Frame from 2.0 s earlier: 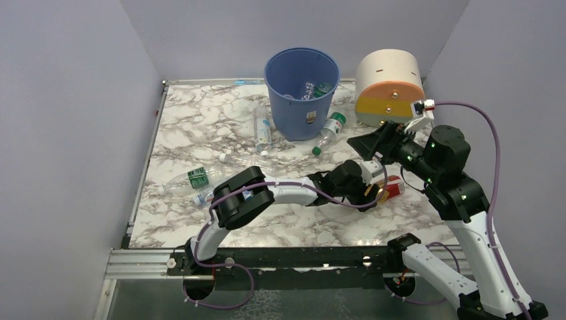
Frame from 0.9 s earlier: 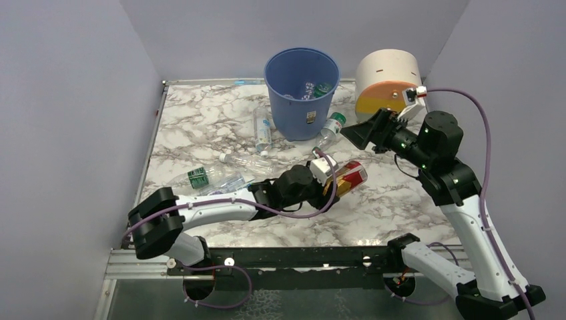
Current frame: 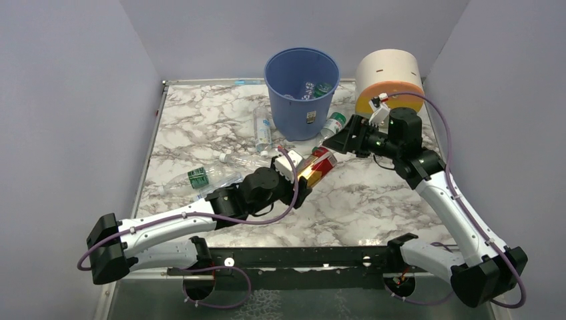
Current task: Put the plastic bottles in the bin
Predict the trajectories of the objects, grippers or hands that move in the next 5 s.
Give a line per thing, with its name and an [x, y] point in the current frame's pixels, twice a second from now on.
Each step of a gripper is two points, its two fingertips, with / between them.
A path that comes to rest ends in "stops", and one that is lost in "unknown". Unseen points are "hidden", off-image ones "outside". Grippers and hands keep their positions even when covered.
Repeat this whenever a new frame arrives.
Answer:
red and gold labelled bottle: [314, 171] [307, 171] [307, 171] [308, 173] [309, 174] [310, 175] [311, 175] [310, 174] [307, 172] [302, 158] [294, 119]
robot's left gripper: [295, 176]/[311, 188] [287, 176]/[303, 188] [286, 176]/[302, 188] [290, 177]/[305, 189] [291, 179]/[307, 191] [290, 177]/[306, 190] [291, 178]/[306, 190] [289, 175]/[309, 192] [287, 167]/[310, 184] [278, 157]/[304, 172] [258, 153]/[283, 166]
robot's right gripper: [324, 142]/[338, 145] [317, 148]/[330, 152] [312, 154]/[325, 159] [312, 156]/[324, 161] [312, 158]/[324, 164] [309, 162]/[320, 169] [310, 165]/[319, 172] [310, 165]/[318, 172] [310, 164]/[318, 170] [309, 149]/[316, 154] [301, 105]/[309, 108]

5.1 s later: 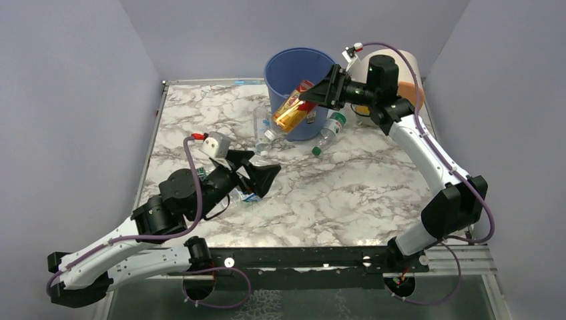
red and gold labelled bottle: [293, 110] [298, 83] [322, 56] [322, 62] [299, 79] [288, 82] stops
robot's left gripper: [254, 152]/[279, 165] [249, 157]/[273, 169] [256, 160]/[281, 172] [267, 162]/[292, 175] [278, 166]/[304, 179] [297, 161]/[322, 174] [296, 147]/[319, 157] [308, 146]/[326, 157] [311, 147]/[323, 155] stops
robot's right gripper: [300, 97]/[308, 101] [308, 70]/[316, 75] [332, 45]/[344, 50] [332, 47]/[349, 50] [331, 50]/[348, 54] [343, 75]/[361, 78] [342, 121]/[360, 125] [345, 131]/[362, 134] [343, 136]/[360, 139] stops

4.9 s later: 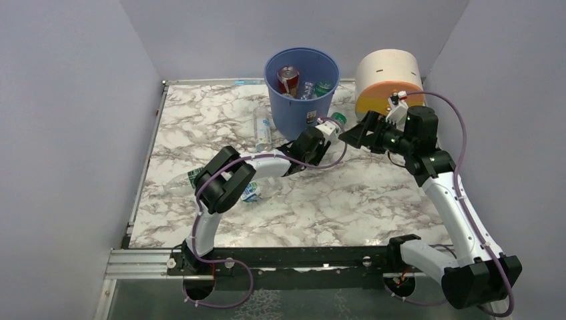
clear bottle with green cap: [331, 133] [331, 133] [325, 137] [319, 137] [315, 140] [317, 147] [323, 159] [325, 162] [326, 157] [326, 147] [327, 127]
robot's left gripper: [312, 148]/[320, 153] [313, 150]/[320, 155] [306, 155]/[313, 159] [298, 153]/[305, 157] [291, 160]/[298, 164] [292, 170]/[298, 174] [301, 178]/[307, 182] [304, 179]/[310, 184] [300, 177]/[312, 185] [293, 169]/[314, 182] [281, 163]/[303, 175]
robot's right gripper: [340, 136]/[357, 140] [340, 138]/[357, 141] [341, 138]/[357, 141] [339, 143]/[355, 149] [334, 147]/[346, 157] [329, 147]/[335, 161] [328, 144]/[333, 159] [327, 145]/[332, 158] [328, 141]/[332, 151] [329, 133]/[332, 141] [330, 110]/[335, 117]

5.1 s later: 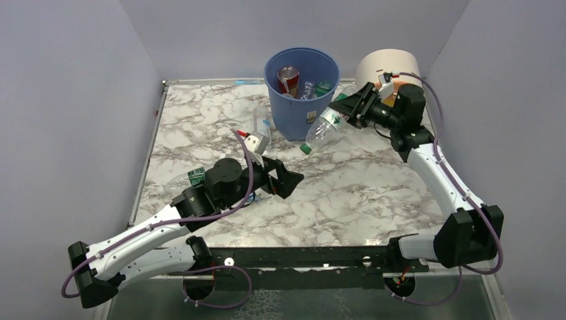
clear bottle with green cap: [327, 122] [328, 86] [327, 71] [319, 77] [307, 91] stops
robot's left gripper: [280, 162]/[302, 175] [275, 163]/[298, 175] [276, 165]/[299, 177] [274, 170]/[296, 182] [274, 170]/[296, 182] [274, 175]/[296, 187] [279, 185]/[300, 198] [273, 190]/[296, 201] [253, 164]/[278, 166] [249, 143]/[274, 145] [247, 139]/[271, 140]
robot's right gripper: [330, 105]/[335, 113] [332, 68]/[338, 75] [334, 49]/[342, 54] [330, 47]/[342, 53] [330, 48]/[344, 55] [340, 85]/[357, 91] [337, 119]/[354, 125] [332, 148]/[347, 157] [318, 162]/[331, 169] [319, 171]/[331, 176] [319, 172]/[331, 177]

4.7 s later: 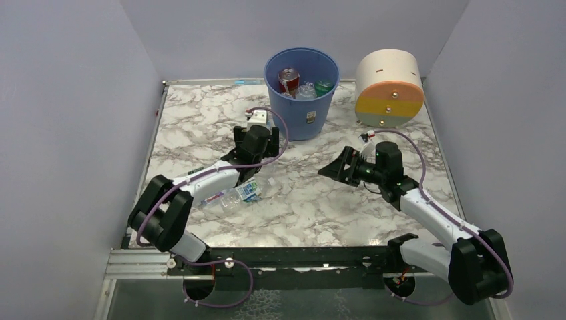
robot's left gripper: [247, 141]/[272, 142] [246, 141]/[270, 141] [249, 141]/[272, 140] [250, 141]/[273, 140] [250, 140]/[267, 138] [245, 132]/[263, 130] [240, 127]/[260, 124] [249, 135]/[271, 131] [252, 140]/[273, 135] [256, 139]/[270, 136] [254, 134]/[268, 131]

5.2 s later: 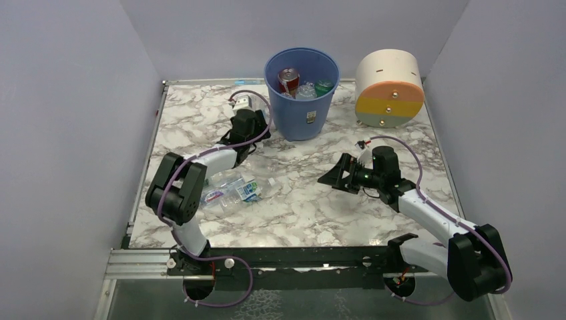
clear bottle with light blue label: [260, 123] [251, 120] [254, 138] [261, 148] [265, 154] [267, 157] [271, 161] [281, 164] [293, 169] [296, 168] [298, 168]
robot's left gripper: [252, 129]/[266, 126] [242, 128]/[257, 125] [248, 157]/[261, 155] [253, 164]/[266, 163] [257, 169]/[269, 168] [256, 174]/[268, 174] [259, 175]/[271, 176] [267, 175]/[277, 176] [282, 180]/[291, 183] [285, 179]/[295, 183] [279, 179]/[295, 184]
robot's right gripper: [319, 180]/[331, 186] [318, 180]/[331, 186] [316, 180]/[329, 186] [309, 173]/[321, 179] [305, 170]/[317, 175] [308, 168]/[320, 172] [306, 161]/[317, 166] [302, 151]/[309, 160] [294, 156]/[301, 165] stops

